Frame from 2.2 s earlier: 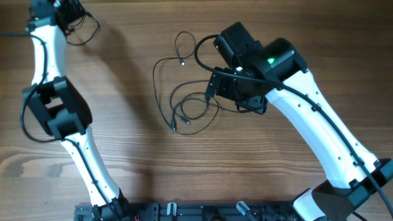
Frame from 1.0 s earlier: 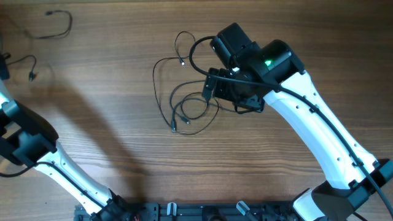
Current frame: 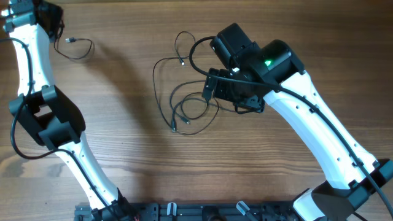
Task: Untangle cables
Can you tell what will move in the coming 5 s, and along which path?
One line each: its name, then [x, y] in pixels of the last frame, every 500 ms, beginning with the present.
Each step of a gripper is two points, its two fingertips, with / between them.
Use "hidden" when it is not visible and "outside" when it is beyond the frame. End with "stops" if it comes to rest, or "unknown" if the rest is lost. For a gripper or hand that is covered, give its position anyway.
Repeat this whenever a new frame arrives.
short thin black cable: [64, 38] [66, 38] [67, 30] [68, 25] stops
long thin black USB cable: [184, 90] [184, 90] [184, 90] [184, 90] [184, 90] [184, 90] [184, 90] [183, 87] [188, 68] [179, 45] [114, 45]
robot's left gripper: [52, 22]/[55, 10] [63, 63]/[71, 48] [76, 53]/[77, 50] [87, 34]/[88, 16] [69, 32]/[80, 4] [145, 70]/[173, 57] [151, 94]/[173, 88] [156, 94]/[156, 94] [182, 34]/[182, 34] outside outside
robot's right gripper: [210, 93]/[244, 102] [209, 93]/[244, 102] [209, 93]/[244, 102] [209, 93]/[244, 102] [211, 97]/[246, 103] [237, 110]/[276, 110] [235, 112]/[274, 112] [230, 109]/[268, 110] stops

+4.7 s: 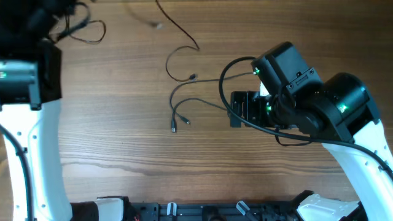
long thin black USB cable: [170, 38] [77, 49] [56, 50] [54, 50] [50, 49] [63, 62] [65, 67] [62, 69] [60, 70] [58, 69] [56, 69]
robot's left gripper: outside outside outside outside [8, 7]/[8, 6] [42, 32]/[44, 28] [31, 70]/[36, 60] [30, 92]/[36, 82] [42, 72]/[42, 72] [38, 82]/[35, 55] [21, 98]/[33, 72]
robot's right gripper: [230, 112]/[268, 112] [229, 112]/[268, 112] [228, 111]/[266, 112] [212, 113]/[247, 114] [211, 113]/[245, 115] stops

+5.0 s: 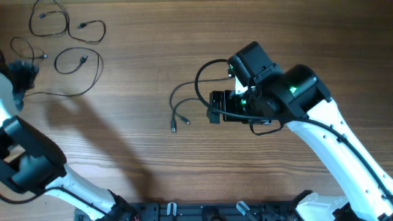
long thin black USB cable: [56, 69] [58, 65] [59, 60] stops
thicker black cable: [214, 98] [214, 98] [214, 98] [214, 98] [214, 98] [214, 98] [214, 98] [214, 98] [214, 98] [210, 98] [198, 96]
robot's left gripper: [21, 98]/[33, 72] [32, 106]/[41, 91] [42, 85]/[42, 85] [42, 88]/[39, 61] [4, 102]/[4, 68] [135, 82]/[160, 67] [198, 96]/[227, 97] [157, 95]/[184, 84] [150, 102]/[175, 89] [150, 100]/[176, 87] [184, 79]/[202, 62]
robot's right gripper: [209, 114]/[243, 115] [209, 114]/[243, 115] [206, 113]/[240, 115] [204, 114]/[237, 116] [206, 115]/[240, 116] [264, 100]/[300, 109] [309, 75]/[341, 96] [276, 77]/[304, 89] [255, 92]/[274, 97] [263, 91]/[263, 91] [241, 83]/[241, 83]

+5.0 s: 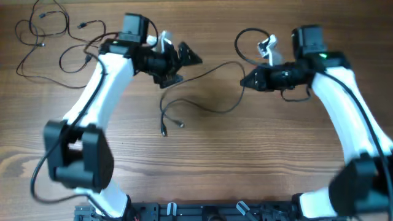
thicker black cable: [198, 96] [190, 100] [189, 100] [189, 101] [187, 101] [181, 98] [144, 90] [108, 79] [75, 103] [64, 120] [54, 131]
robot's left gripper: [184, 79]/[202, 62] [213, 76]/[224, 53] [209, 77]/[222, 57] [217, 75]/[223, 66] [218, 75]/[222, 67] [206, 64]/[206, 64] [144, 45]/[144, 45] [74, 38]/[74, 38] [32, 64]/[32, 64] outside outside
robot's right gripper: [241, 83]/[241, 83] [215, 94]/[215, 94] [221, 90]/[221, 90] [220, 92]/[220, 92] [214, 97]/[214, 97] [212, 102]/[237, 99] [217, 99]/[244, 98] [217, 99]/[244, 98] [218, 101]/[245, 100] stops

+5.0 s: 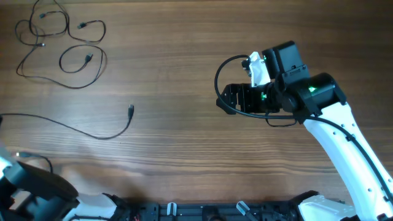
robot's left gripper: outside outside [32, 162]/[29, 137] [39, 161]/[40, 146] [46, 150]/[46, 150] [74, 106]/[73, 105] [91, 98]/[94, 75] [108, 123]/[125, 109] [112, 134]/[128, 120] [109, 111]/[109, 111] [101, 120]/[123, 104]

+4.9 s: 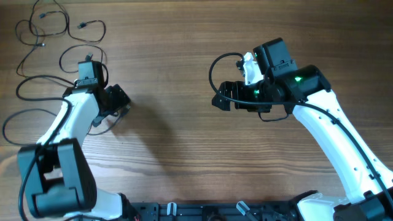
robot's left gripper: [101, 114]/[122, 99] [107, 132]/[132, 121] [88, 128]/[105, 117] [94, 73]/[121, 58] [138, 90]/[170, 85] stops
robot's right gripper: [214, 102]/[240, 104] [213, 100]/[240, 102] [213, 102]/[240, 104] [213, 100]/[240, 102] [260, 122]/[292, 121] [294, 149]/[327, 154] [313, 136]/[351, 147] [276, 121]/[313, 108] [279, 113]/[310, 109] [282, 114]/[315, 111] [282, 114]/[316, 111]

